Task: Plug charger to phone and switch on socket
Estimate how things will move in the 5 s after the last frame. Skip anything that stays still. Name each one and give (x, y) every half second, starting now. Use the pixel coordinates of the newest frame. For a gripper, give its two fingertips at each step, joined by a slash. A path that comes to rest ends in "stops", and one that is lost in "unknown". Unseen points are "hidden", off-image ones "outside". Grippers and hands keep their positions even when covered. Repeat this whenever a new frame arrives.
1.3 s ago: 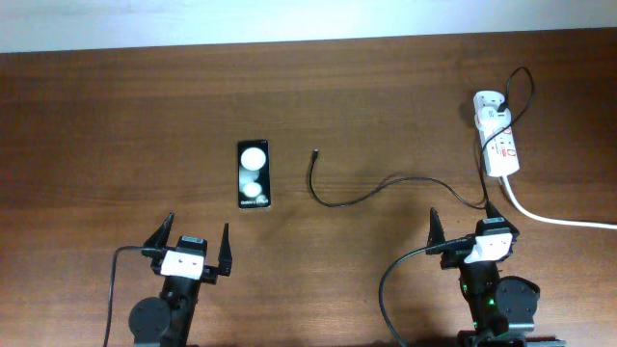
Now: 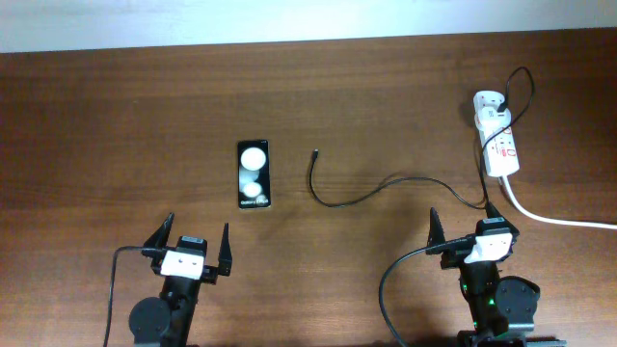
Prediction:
black smartphone: (254, 173) (254, 173) (254, 173) (254, 173) (254, 173) (254, 173) (253, 174) (253, 174) (253, 174) (254, 169) (278, 158)
robot's left gripper: (173, 216)/(225, 224) (174, 216)/(225, 225) (200, 162)/(246, 183) (218, 141)/(254, 146) (232, 173)/(271, 168) (234, 187)/(272, 181) (230, 178)/(271, 174) (235, 177)/(273, 177) (238, 177)/(270, 175) (240, 172)/(271, 169) (268, 158)/(297, 151)

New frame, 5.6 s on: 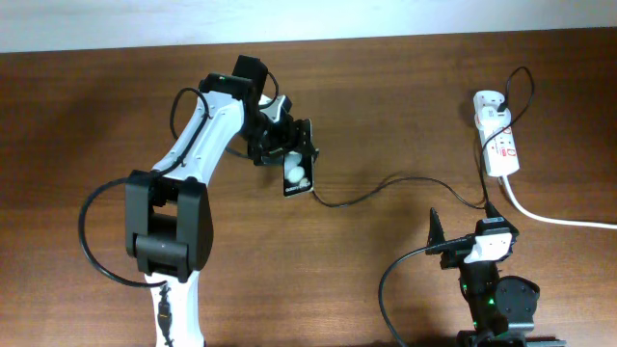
black smartphone: (298, 159) (318, 153) (325, 151) (325, 148) (320, 145) (316, 142) (314, 141) (304, 136) stops
robot's left gripper: (286, 162)/(312, 152) (310, 160)/(329, 141) (313, 163)/(331, 137) (322, 162)/(335, 129) (313, 157)/(323, 123) (311, 156)/(320, 122) (311, 156)/(320, 122) (299, 151)/(306, 116) stops

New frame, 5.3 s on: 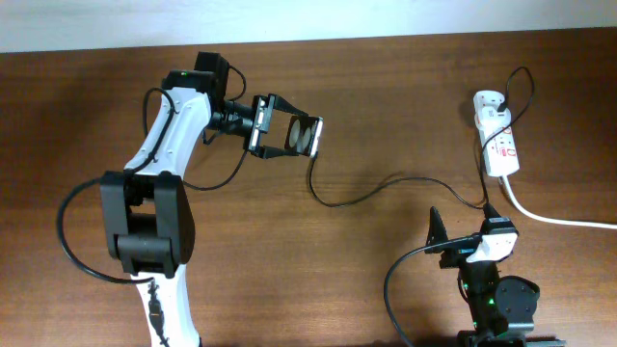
black smartphone: (304, 136) (304, 136) (305, 133) (306, 133) (289, 144) (287, 147) (288, 147) (288, 147) (308, 144) (329, 141) (349, 138)
robot's left gripper: (299, 151)/(306, 116) (299, 151)/(306, 116) (302, 148)/(308, 113) (301, 149)/(307, 114) (281, 160)/(290, 129) (277, 161)/(287, 130) (283, 163)/(294, 132) (283, 163)/(294, 132) (283, 161)/(293, 131) (282, 167)/(296, 125) (294, 136)/(311, 96)
robot's right gripper: (434, 208)/(484, 204) (415, 207)/(460, 197) (415, 184)/(456, 178) (398, 160)/(429, 164) (353, 152)/(383, 154) (293, 142)/(311, 147) (290, 140)/(304, 144) (293, 147)/(299, 149) (293, 145)/(294, 145) (294, 141)/(294, 141) (352, 135)/(352, 136)

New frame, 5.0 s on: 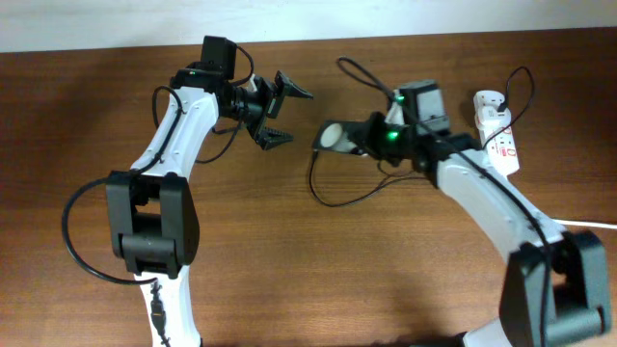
black smartphone: (349, 138) (384, 90) (363, 57) (360, 58) (356, 59) (333, 62) (270, 71) (206, 65) (206, 67) (207, 67) (218, 68)
black charging cable: (440, 181) (440, 181) (440, 181) (440, 181) (440, 181) (440, 181) (440, 181) (440, 181) (440, 181) (440, 181) (432, 169)
robot's left gripper: (294, 136)/(311, 96) (314, 90)/(322, 63) (323, 83)/(328, 48) (338, 53)/(340, 29) (353, 51)/(354, 40) (353, 50)/(353, 49) (260, 58)/(260, 57) (208, 56)/(208, 55) (208, 58)/(208, 58) (208, 58)/(208, 58) (220, 60)/(220, 59)
robot's right gripper: (352, 135)/(352, 136) (402, 96)/(402, 96) (372, 60)/(373, 61) (357, 67)/(357, 67) (358, 64)/(358, 65) (354, 47)/(357, 86) (347, 121)/(382, 146) (314, 148)/(334, 152) (305, 160)/(316, 161) (310, 159)/(310, 159) (306, 123)/(307, 123)

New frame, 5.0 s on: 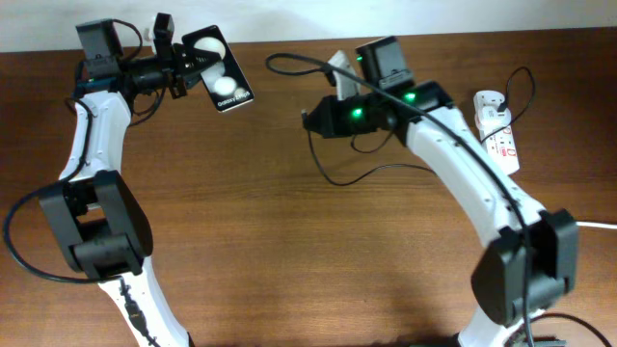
black smartphone: (218, 68) (270, 77) (298, 83) (302, 84) (300, 83) (299, 82) (299, 81) (300, 81) (298, 82) (289, 99) (287, 128)
robot's left gripper: (220, 60)/(220, 59) (276, 66)/(276, 66) (307, 74)/(307, 73) (306, 73)/(306, 73) (306, 73)/(306, 72) (305, 72)/(305, 71) (305, 71)/(305, 70) (305, 71)/(305, 71) (306, 73)/(306, 72) (293, 85)/(293, 84) (289, 118)/(289, 117)
robot's right gripper: (306, 123)/(307, 123) (354, 135)/(354, 135) (320, 153)/(320, 153) (306, 148)/(306, 148) (309, 146)/(309, 146) (307, 145)/(307, 145) (307, 143)/(307, 143) (309, 140)/(309, 140) (313, 135)/(315, 136) (312, 148)/(319, 152) (338, 152)/(358, 157)

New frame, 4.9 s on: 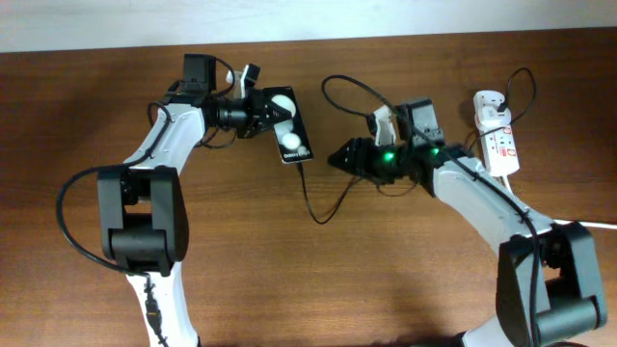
black smartphone: (287, 124) (286, 145) (281, 152) stops
robot's left gripper: (290, 116)/(290, 115) (288, 142)/(288, 142) (280, 148)/(292, 139) (243, 151)/(263, 142) (188, 80)/(234, 65) stops
robot's right gripper: (331, 160)/(348, 167) (357, 145)/(383, 146) (358, 147)/(386, 148) (360, 148)/(389, 150) (471, 128)/(471, 128) (542, 126)/(542, 126) (508, 127)/(508, 127) (505, 127)/(505, 127) (503, 128)/(503, 128) (502, 131)/(502, 131) (568, 91)/(568, 91)

